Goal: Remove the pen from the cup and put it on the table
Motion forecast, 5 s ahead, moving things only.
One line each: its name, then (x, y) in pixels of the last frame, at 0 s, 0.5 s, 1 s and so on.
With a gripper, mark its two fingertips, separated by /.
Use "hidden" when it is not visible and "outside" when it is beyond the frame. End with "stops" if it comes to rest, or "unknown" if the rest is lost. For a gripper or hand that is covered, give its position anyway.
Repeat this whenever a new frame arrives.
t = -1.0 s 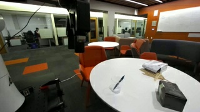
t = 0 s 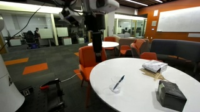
dark blue pen: (119, 82) (119, 82) (119, 82) (119, 82) (119, 82) (119, 82) (121, 82) (121, 78) (121, 73) (119, 66) (108, 63)
gripper: (99, 62)/(98, 56) (113, 76)/(114, 69) (117, 79)/(117, 76) (119, 79)/(119, 77) (119, 81)/(119, 79) (118, 83)/(118, 81) (120, 84)/(120, 84) (121, 83)/(121, 83) (120, 78)/(120, 77) (120, 67)/(120, 67) (106, 63)/(106, 63)

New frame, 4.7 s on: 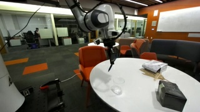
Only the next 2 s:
dark blue pen: (112, 63) (105, 63) (105, 67) (105, 71) (106, 75)
gripper: (113, 64)/(113, 64) (104, 64)/(104, 64) (105, 70)/(105, 70) (106, 73)/(106, 73) (109, 73)/(107, 70)

